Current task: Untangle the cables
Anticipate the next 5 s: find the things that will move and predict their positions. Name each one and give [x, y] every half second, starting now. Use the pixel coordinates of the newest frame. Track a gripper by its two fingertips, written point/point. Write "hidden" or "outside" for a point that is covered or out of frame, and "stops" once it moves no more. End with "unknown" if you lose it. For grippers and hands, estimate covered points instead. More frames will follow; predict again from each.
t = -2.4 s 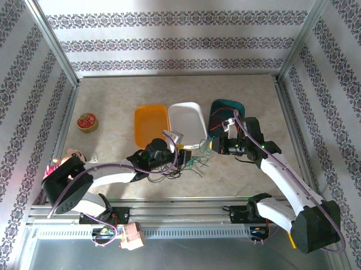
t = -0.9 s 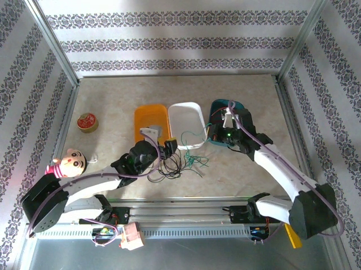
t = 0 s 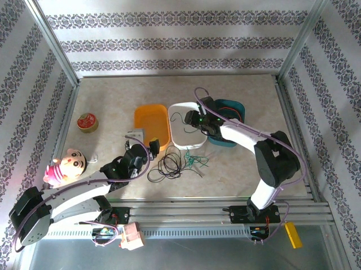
green cable: [196, 161] [196, 161] [196, 161] [197, 162] [197, 162] [197, 162] [194, 161] [189, 159] [186, 155] stops
robot's left gripper: [139, 139]/[154, 139] [151, 141]/[165, 143] [156, 143]/[170, 146] [161, 143]/[174, 146] [174, 147]/[186, 152] [189, 148]/[195, 152] [194, 149]/[194, 149] [177, 149]/[177, 149] [180, 149]/[180, 149] [184, 147]/[184, 147] [184, 148]/[184, 148]
robot's right gripper: [188, 118]/[196, 121] [185, 143]/[192, 143] [187, 156]/[191, 156] [190, 161]/[190, 160] [196, 156]/[196, 156] [195, 158]/[195, 158] [194, 158]/[194, 158] [214, 150]/[214, 150] [190, 158]/[196, 158] [189, 156]/[195, 156] [185, 154]/[189, 153]

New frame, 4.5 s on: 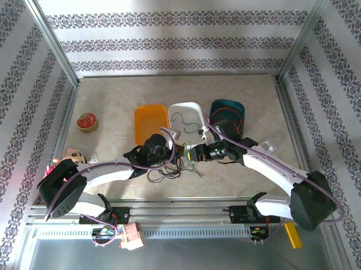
green cable: [188, 155] [188, 155] [188, 150] [187, 142] [189, 119] [182, 122] stops
green cable: [190, 161] [190, 161] [190, 160] [190, 160] [190, 160] [190, 160] [189, 160] [189, 160] [190, 158] [194, 145] [195, 143]
robot's left gripper: [184, 148]/[184, 148] [184, 148]/[184, 148] [181, 144]/[181, 144] [173, 139]/[173, 139] [153, 139]/[166, 140] [155, 143]/[170, 145] [157, 145]/[171, 146] [154, 146]/[169, 147] [162, 147]/[175, 149] [174, 146]/[184, 152] [184, 146]/[193, 154]
robot's right gripper: [189, 156]/[195, 155] [185, 154]/[188, 153] [195, 148]/[195, 148] [204, 138]/[204, 138] [205, 121]/[206, 121] [188, 128]/[195, 130] [188, 166]/[194, 164] [184, 171]/[189, 169] [190, 160]/[190, 160] [192, 141]/[192, 141] [190, 137]/[190, 137]

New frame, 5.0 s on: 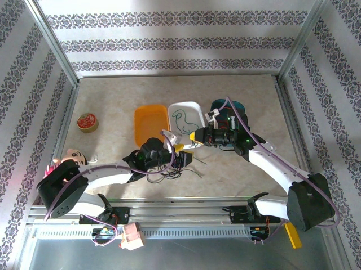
green cable: [195, 143] [191, 138] [188, 136] [195, 128] [201, 121] [197, 116] [184, 124] [183, 132] stops
robot's left gripper: [184, 146]/[193, 154] [186, 140]/[195, 145] [189, 139]/[189, 139] [171, 143]/[171, 143] [173, 135]/[185, 140] [146, 131]/[163, 132] [141, 138]/[159, 139] [141, 140]/[159, 142] [149, 144]/[167, 147] [150, 148]/[167, 151] [151, 155]/[167, 158]
robot's right gripper: [190, 137]/[190, 137] [188, 131]/[188, 131] [189, 130]/[189, 130] [219, 118]/[219, 118] [207, 116]/[207, 116] [198, 99]/[198, 99] [178, 123]/[178, 123] [182, 126]/[188, 127] [180, 139]/[187, 137] [184, 167]/[185, 166] [188, 151]/[188, 151]

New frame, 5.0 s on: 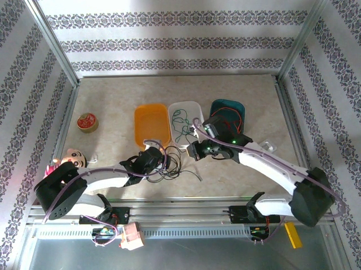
black cable: [171, 161] [182, 136] [189, 105] [183, 83] [165, 97] [154, 120] [152, 128] [153, 131] stops
black cable: [173, 166] [175, 163] [179, 162] stops
robot's left gripper: [151, 154]/[167, 157] [154, 156]/[170, 160] [154, 159]/[169, 163] [153, 159]/[168, 164] [119, 151]/[135, 145] [109, 159]/[125, 151] [112, 158]/[129, 151] [116, 155]/[133, 150] [120, 154]/[138, 150] [140, 132]/[157, 129] [160, 127]/[173, 127]
robot's right gripper: [188, 151]/[188, 151] [200, 115]/[200, 115] [212, 82]/[212, 82] [204, 66]/[205, 66] [176, 76]/[176, 76] [158, 104]/[158, 104] [153, 123]/[158, 121] [150, 123]/[155, 121] [152, 135]/[156, 134] [177, 123]/[182, 122] [192, 128]/[196, 128]

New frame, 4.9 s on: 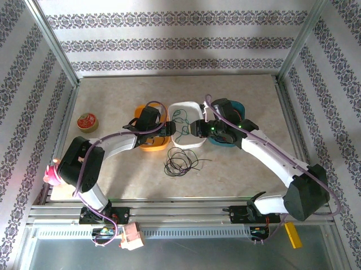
robot's left gripper: [160, 127]/[173, 127] [163, 128]/[171, 129] [168, 127]/[170, 127] [168, 127]/[171, 127] [168, 126]/[172, 126] [169, 124]/[172, 124] [170, 124]/[171, 124] [170, 122]/[170, 122] [160, 117]/[160, 117] [159, 128]/[165, 127] [151, 116]/[167, 114]
robot's right gripper: [191, 128]/[195, 128] [192, 128]/[196, 128] [192, 130]/[196, 130] [192, 131]/[196, 131] [192, 132]/[195, 132] [192, 132]/[195, 132] [192, 132]/[195, 132] [192, 132]/[195, 132] [192, 132]/[195, 132] [191, 135]/[195, 135] [191, 136]/[195, 136]

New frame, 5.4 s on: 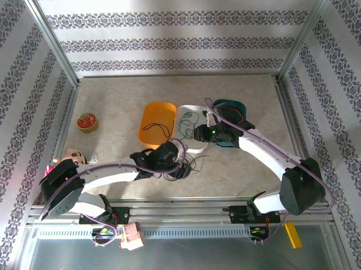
black cable: [180, 165] [180, 165] [180, 165] [179, 165] [179, 166] [178, 166] [177, 167] [180, 162] [179, 156] [170, 153] [169, 161]
robot's left gripper: [176, 159]/[188, 167] [189, 162]/[198, 173] [194, 162]/[200, 168] [198, 163]/[198, 163] [197, 163]/[201, 168] [192, 164]/[197, 169] [193, 165]/[193, 165] [196, 138]/[196, 138] [188, 115]/[188, 115] [184, 113]/[184, 113] [190, 127]/[190, 127]
robot's right gripper: [195, 135]/[200, 135] [208, 131]/[212, 132] [210, 131]/[214, 132] [211, 130]/[215, 132] [214, 129]/[218, 130] [217, 130]/[221, 132] [216, 130]/[220, 132] [216, 130]/[220, 132] [216, 129]/[220, 131] [216, 129]/[220, 131] [188, 154]/[192, 154]

